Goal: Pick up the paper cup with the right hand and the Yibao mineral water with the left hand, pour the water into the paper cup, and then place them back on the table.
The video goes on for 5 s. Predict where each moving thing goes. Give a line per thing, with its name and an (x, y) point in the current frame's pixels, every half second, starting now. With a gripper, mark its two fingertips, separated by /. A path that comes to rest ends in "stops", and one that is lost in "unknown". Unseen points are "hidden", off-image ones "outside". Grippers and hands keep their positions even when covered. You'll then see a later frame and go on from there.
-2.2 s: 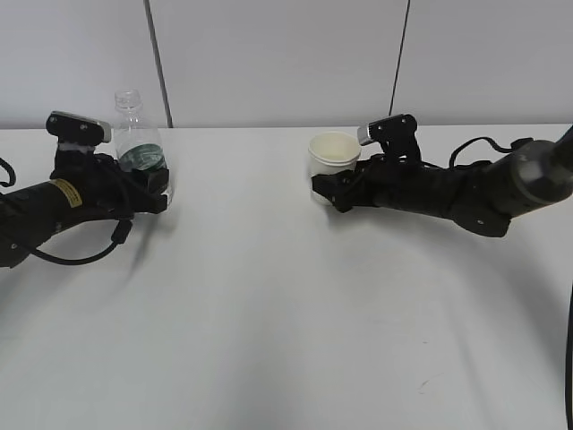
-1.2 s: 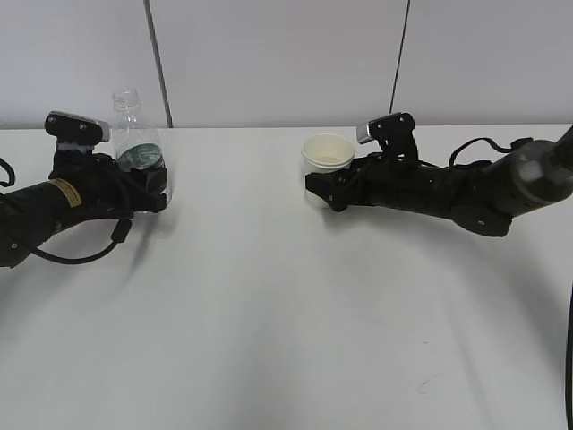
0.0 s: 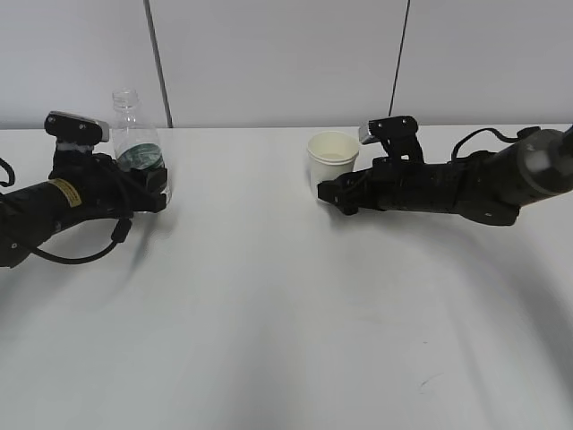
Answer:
robot's left gripper: (146, 168)/(166, 174) (146, 168)/(166, 174) (146, 168)/(166, 174) (146, 168)/(166, 174) (146, 168)/(166, 174) (139, 166)/(172, 176) (132, 147)/(167, 156) (122, 113)/(159, 122) (108, 75)/(148, 83) (45, 45)/(92, 45) outside/(45, 89)
robot's right gripper: (323, 193)/(349, 185) (320, 201)/(345, 192) (327, 197)/(352, 188) (338, 195)/(363, 186) (362, 178)/(390, 170) (366, 150)/(396, 145) (368, 143)/(398, 138) (369, 139)/(399, 134) (378, 103)/(410, 98) (390, 69)/(426, 63) (416, 53)/(455, 47)

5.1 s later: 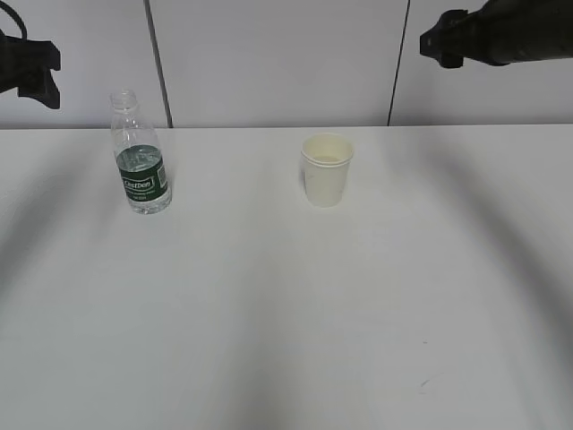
robot's left gripper: outside/(48, 99) outside/(40, 144) outside/(12, 174) outside outside stops
robot's right gripper: (427, 47)/(468, 42) (435, 60)/(477, 51) (454, 61)/(499, 52) (492, 44)/(544, 34) (521, 60)/outside (548, 72)/outside (557, 117)/outside (560, 142)/outside (559, 142)/outside (570, 132)/outside outside

